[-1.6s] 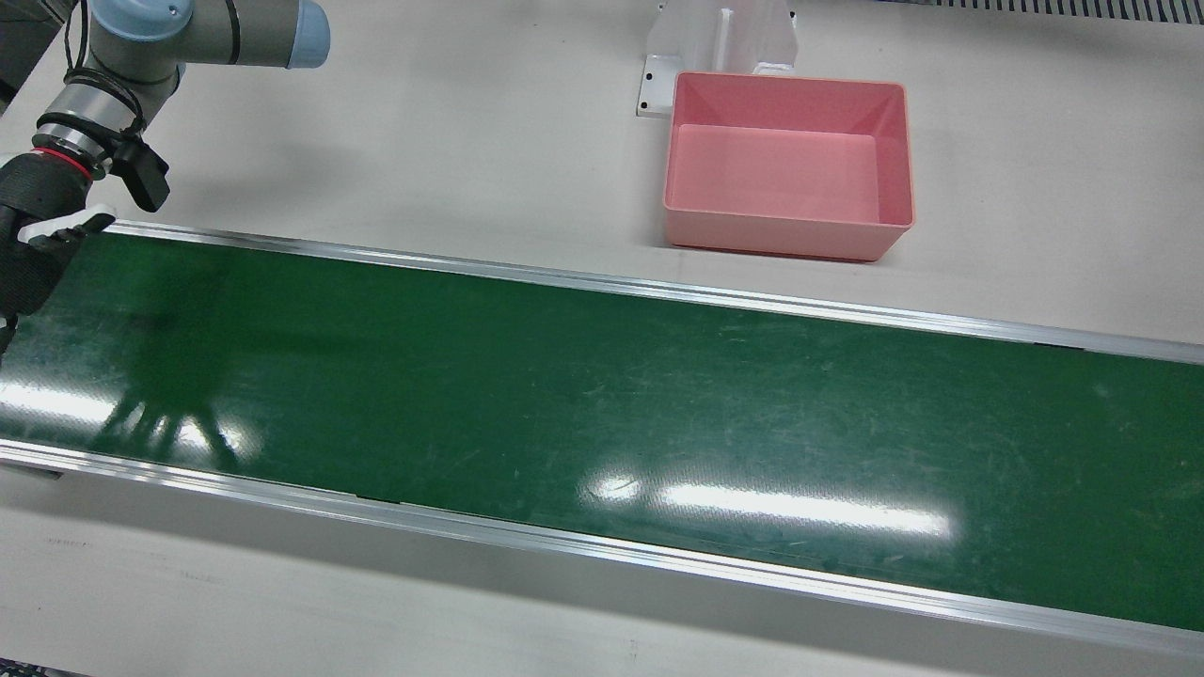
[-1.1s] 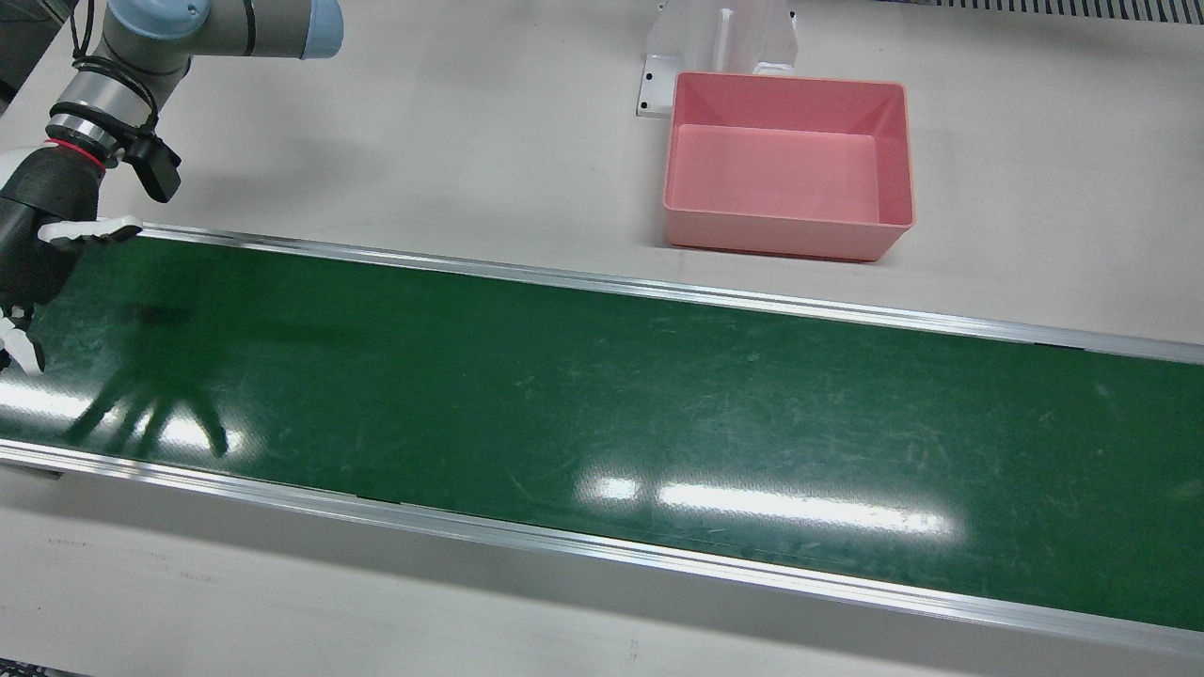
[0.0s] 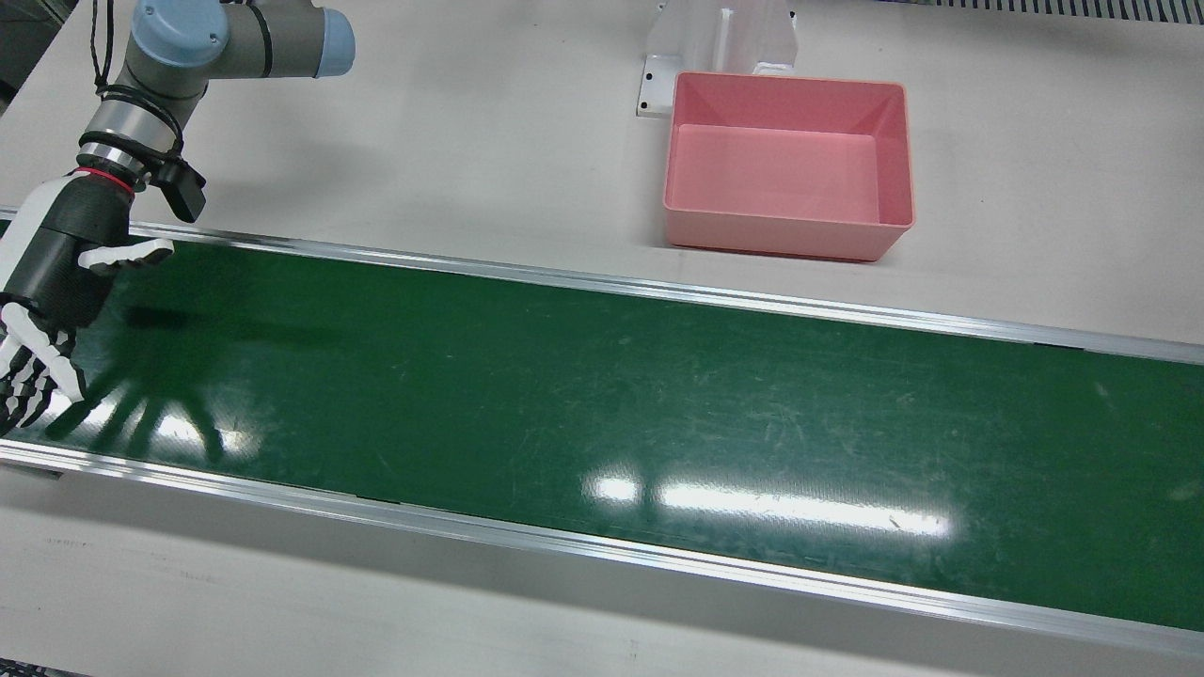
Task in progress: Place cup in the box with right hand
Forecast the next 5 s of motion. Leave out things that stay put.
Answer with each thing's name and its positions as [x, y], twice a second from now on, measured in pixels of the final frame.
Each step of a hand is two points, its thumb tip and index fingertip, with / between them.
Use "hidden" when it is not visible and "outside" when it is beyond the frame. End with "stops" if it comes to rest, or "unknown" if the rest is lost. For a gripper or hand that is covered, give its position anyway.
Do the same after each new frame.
light blue plastic cup: hidden hidden [1202, 481] [1159, 473] [1090, 459] [1016, 447] [939, 436] [861, 424] [783, 412] [706, 402] [630, 391]
five-fingered robot hand: [171, 248]/[79, 397] [179, 247]/[86, 399] [187, 247]/[93, 402] [196, 249]/[106, 402] [205, 252]/[122, 401] [212, 262]/[135, 408] [217, 277]/[146, 422] [212, 278]/[138, 424] [205, 278]/[128, 425] [213, 277]/[124, 426] [221, 275]/[121, 428]

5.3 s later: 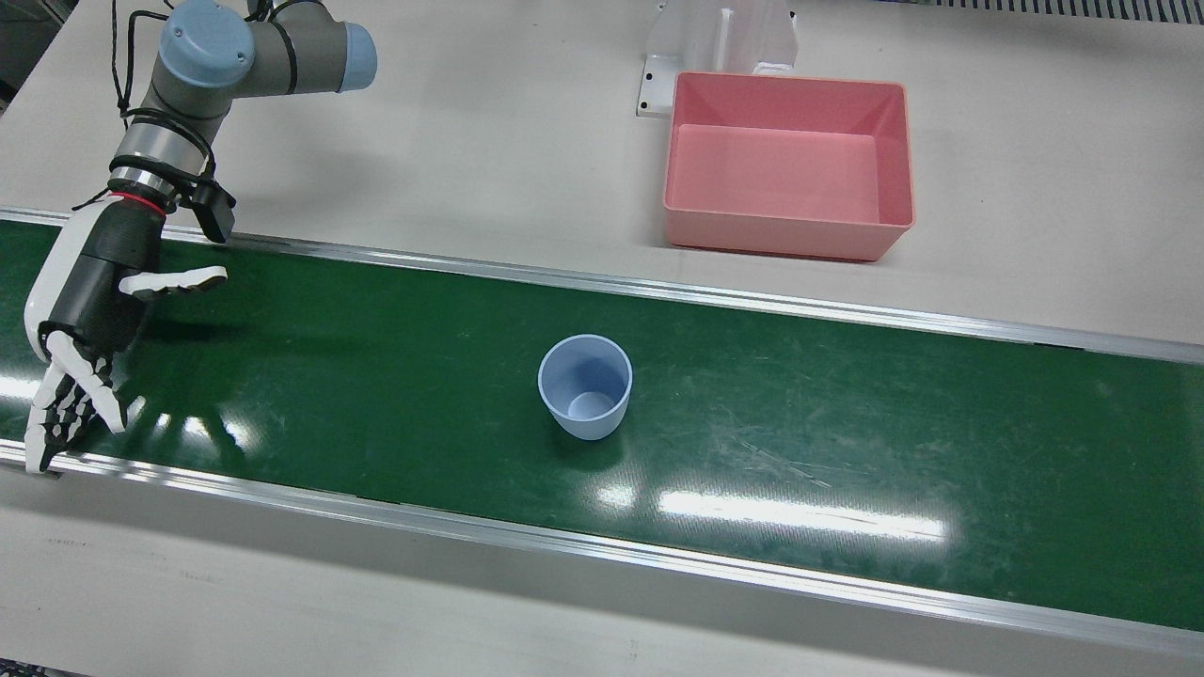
light blue plastic cup: [585, 385] [513, 376] [444, 367] [378, 359] [313, 350] [250, 341] [191, 331] [144, 322] [116, 314] [110, 260] [228, 219]
five-fingered robot hand: [226, 275]/[118, 429] [238, 270]/[140, 421] [248, 267]/[155, 414] [251, 266]/[158, 410] [254, 266]/[161, 405] [251, 265]/[161, 401] [236, 266]/[153, 397] [213, 267]/[130, 389] [178, 265]/[86, 374] [174, 209]/[77, 318] [278, 153]/[200, 257]

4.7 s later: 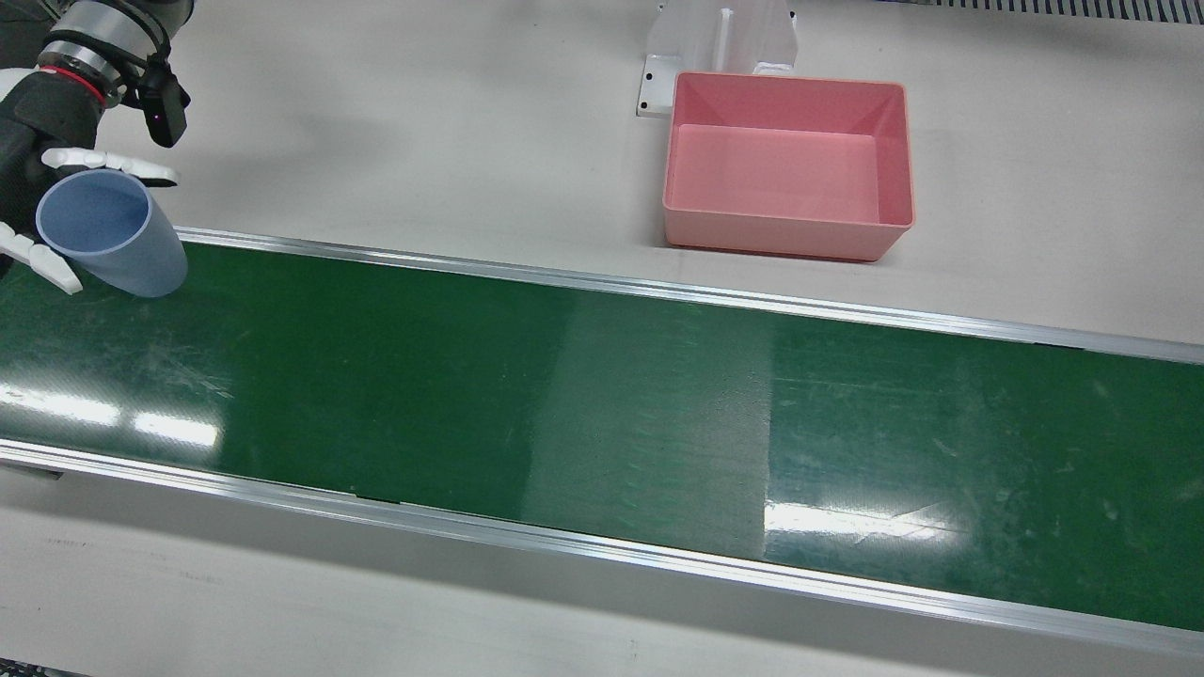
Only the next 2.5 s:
light blue plastic cup: [111, 231] [310, 211] [508, 191] [707, 170] [854, 192] [861, 200]
five-fingered robot hand: [177, 179]/[77, 290] [349, 135]/[286, 234] [521, 91]/[495, 178] [694, 48]/[705, 122] [722, 28]/[739, 130] [642, 11]/[653, 134]

